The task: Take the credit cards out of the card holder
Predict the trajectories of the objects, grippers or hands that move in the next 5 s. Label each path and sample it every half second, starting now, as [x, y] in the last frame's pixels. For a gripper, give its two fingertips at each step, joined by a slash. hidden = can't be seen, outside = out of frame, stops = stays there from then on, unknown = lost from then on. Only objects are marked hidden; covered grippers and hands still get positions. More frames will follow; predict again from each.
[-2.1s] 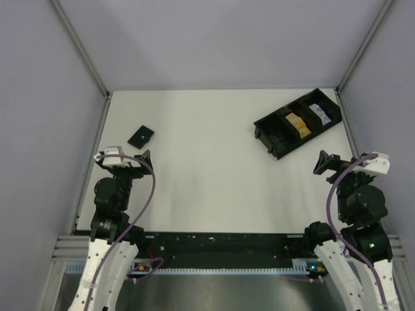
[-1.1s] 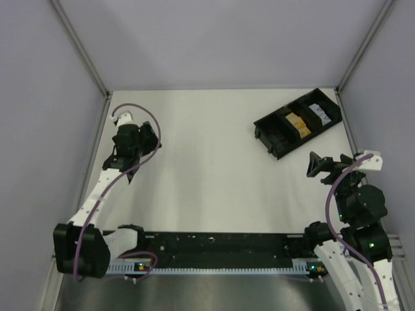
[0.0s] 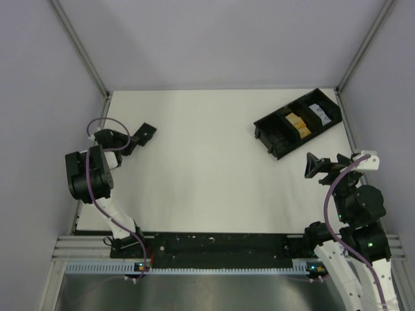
black card holder: [144, 134] [150, 137] [174, 159] [200, 188] [201, 189] [203, 190] [207, 192] [211, 192] stops
robot's left gripper: [136, 143]/[138, 138] [140, 143]/[140, 143] [167, 163]/[167, 163] [186, 196]/[190, 190] [179, 175]/[194, 173] [187, 182]/[201, 184] [197, 198]/[204, 197] [200, 200]/[210, 196] [199, 195]/[206, 191] [203, 194]/[206, 192] [204, 194]/[206, 192]
robot's right gripper: [309, 152]/[336, 153] [308, 152]/[336, 153] [303, 153]/[329, 153] [300, 155]/[325, 153] [297, 156]/[322, 154] [293, 157]/[317, 154] [270, 168]/[288, 162] [242, 192]/[260, 188] [213, 185]/[230, 177] [211, 188]/[220, 183] [213, 190]/[219, 187]

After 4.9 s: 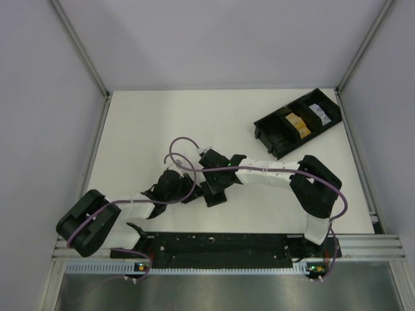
black card holder: [214, 193] [214, 193] [215, 192] [215, 193] [215, 194] [215, 194] [215, 194] [212, 194] [203, 193] [206, 193] [208, 194]
robot's left gripper: [204, 194]/[206, 192] [204, 194]/[205, 193] [205, 193]/[206, 193] [199, 191]/[206, 189] [199, 194]/[220, 198] [203, 194]/[223, 204] [201, 193]/[214, 199] [194, 187]/[201, 188] [187, 191]/[191, 191] [186, 192]/[194, 193] [182, 193]/[196, 192]
robot's right gripper: [213, 190]/[220, 187] [216, 188]/[217, 188] [223, 188]/[223, 188] [234, 192]/[234, 192] [232, 193]/[232, 193] [231, 194]/[231, 194] [231, 194]/[231, 194] [232, 195]/[232, 195] [233, 196]/[233, 196] [234, 193]/[234, 193] [239, 194]/[239, 194]

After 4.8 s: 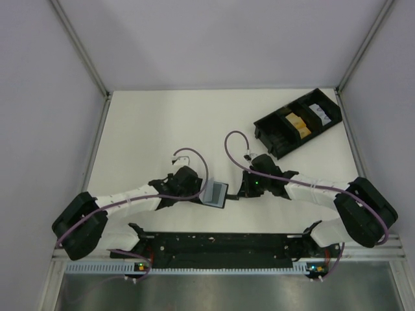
robot's left gripper: [183, 193]/[196, 193] [185, 195]/[194, 194] [188, 196]/[194, 195] [191, 196]/[197, 196] [186, 197]/[195, 196] [197, 191]/[205, 191] [207, 190]/[211, 190] [200, 196]/[200, 196] stops
robot's right gripper: [238, 195]/[238, 195] [235, 187]/[239, 187] [229, 181]/[230, 181] [216, 186]/[216, 186] [202, 188]/[202, 188] [205, 187]/[205, 187] [212, 182]/[212, 182] [222, 181]/[224, 180] [221, 181]/[226, 180] stops

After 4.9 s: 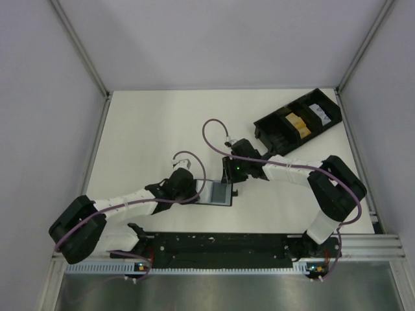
black credit card: [219, 192] [218, 192] [216, 192] [210, 192] [204, 192] [204, 192] [204, 192] [207, 192] [208, 192] stops
robot's right gripper: [222, 182]/[228, 181] [223, 183]/[226, 182] [220, 183]/[223, 183] [205, 183]/[209, 183] [200, 187]/[206, 186] [210, 189]/[215, 189] [209, 187]/[214, 188] [211, 189]/[214, 189] [213, 191]/[213, 191] [216, 191]/[216, 191] [217, 192]/[218, 192]

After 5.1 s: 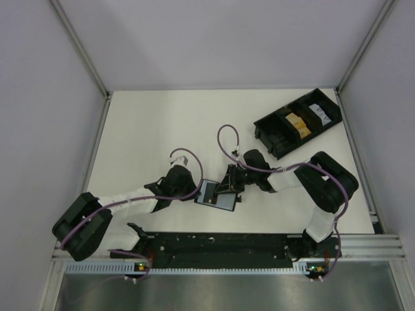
black credit card: [211, 193] [210, 193] [216, 194] [227, 185] [242, 169] [261, 144] [274, 126] [275, 128] hidden hidden hidden
robot's left gripper: [200, 193]/[200, 193] [200, 194]/[200, 194] [199, 193]/[199, 193] [196, 195]/[196, 195] [181, 177]/[191, 174] [159, 154]/[172, 152] [148, 152]/[161, 149] [147, 152]/[159, 150] [149, 153]/[161, 150] [172, 162]/[182, 161] [196, 181]/[205, 181]
robot's right gripper: [216, 191]/[218, 192] [215, 189]/[215, 189] [221, 189]/[221, 189] [230, 190]/[230, 190] [249, 164]/[249, 164] [274, 134]/[274, 134] [282, 121]/[282, 121] [277, 125]/[277, 125] [276, 130]/[279, 134] [259, 134]/[269, 138] [230, 173]/[240, 174]

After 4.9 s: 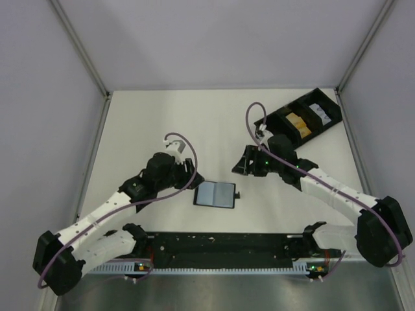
robot's left gripper: [194, 178]/[203, 178] [198, 193]/[203, 193] [200, 196]/[200, 196] stops
robot's right gripper: [233, 170]/[244, 170] [225, 186]/[235, 186] [221, 182]/[230, 181] [224, 185]/[233, 183] [225, 184]/[231, 183] [224, 184]/[234, 181] [223, 184]/[232, 182] stops

